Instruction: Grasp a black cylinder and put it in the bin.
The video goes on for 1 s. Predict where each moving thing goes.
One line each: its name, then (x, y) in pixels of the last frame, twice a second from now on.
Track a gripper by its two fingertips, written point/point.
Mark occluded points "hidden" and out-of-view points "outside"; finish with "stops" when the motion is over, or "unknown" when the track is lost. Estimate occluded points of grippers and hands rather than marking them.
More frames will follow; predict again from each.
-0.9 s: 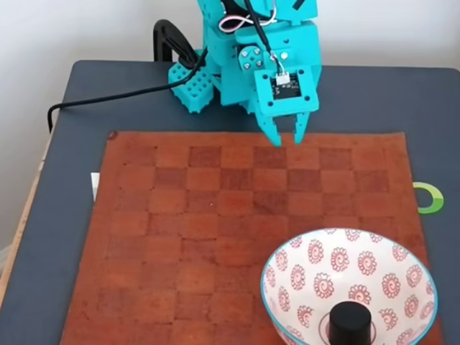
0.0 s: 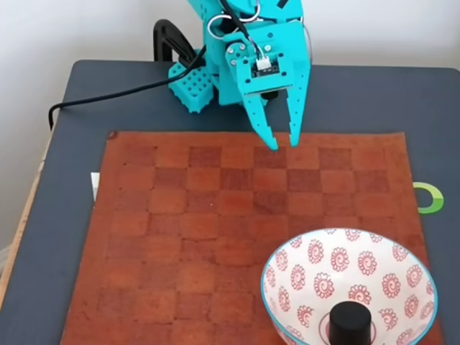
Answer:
turquoise robot gripper: (275, 149)/(294, 146) (277, 168)/(295, 165) (276, 175)/(294, 172)

